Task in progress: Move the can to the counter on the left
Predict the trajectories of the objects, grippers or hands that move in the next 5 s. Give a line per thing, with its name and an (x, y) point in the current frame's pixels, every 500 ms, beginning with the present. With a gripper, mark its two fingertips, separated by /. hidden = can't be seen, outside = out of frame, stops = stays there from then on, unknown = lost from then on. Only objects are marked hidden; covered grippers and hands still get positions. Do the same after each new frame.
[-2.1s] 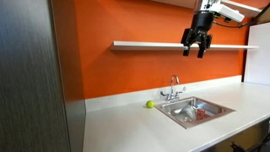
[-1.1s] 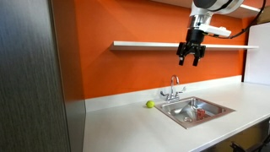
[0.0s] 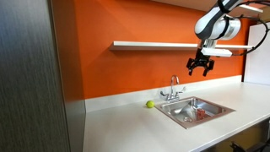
gripper: (203, 76)/(191, 75) (211, 81)/(197, 81) (213, 89)/(200, 89) (212, 95)/(199, 95) (212, 96)/(199, 96) (211, 96)/(199, 96) (211, 99)/(198, 99) (209, 101)/(197, 102) (207, 105)/(195, 106) (207, 108)/(195, 109) (207, 109)/(196, 110)

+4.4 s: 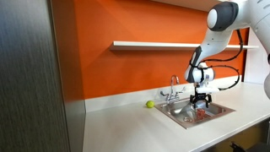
red soda can: (201, 115) (201, 115) (201, 115) (201, 115) (201, 115) (201, 115) (201, 115) (200, 113) (199, 109) (198, 105) (199, 102)
gripper: (207, 107)/(195, 108) (207, 109)/(196, 110) (207, 110)/(195, 111) (207, 111)/(196, 112) (206, 112)/(195, 113) (206, 112)/(195, 113) (205, 114)/(197, 114) (204, 113)/(197, 114) (203, 111)/(196, 111) (202, 103)/(194, 103) (203, 100)/(196, 101)

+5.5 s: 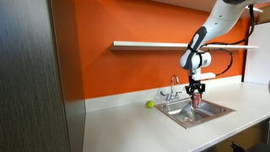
red soda can: (196, 100) (188, 102) (181, 107) (175, 111) (170, 115) (169, 118) stops
gripper: (200, 98)/(193, 100) (191, 99)/(185, 101) (184, 103)/(178, 106) (177, 107)/(172, 110) (172, 110)/(168, 113) (171, 113)/(167, 116) (170, 115)/(166, 118) (171, 113)/(165, 118) (171, 111)/(165, 116) (172, 107)/(165, 111) (171, 101)/(165, 105)

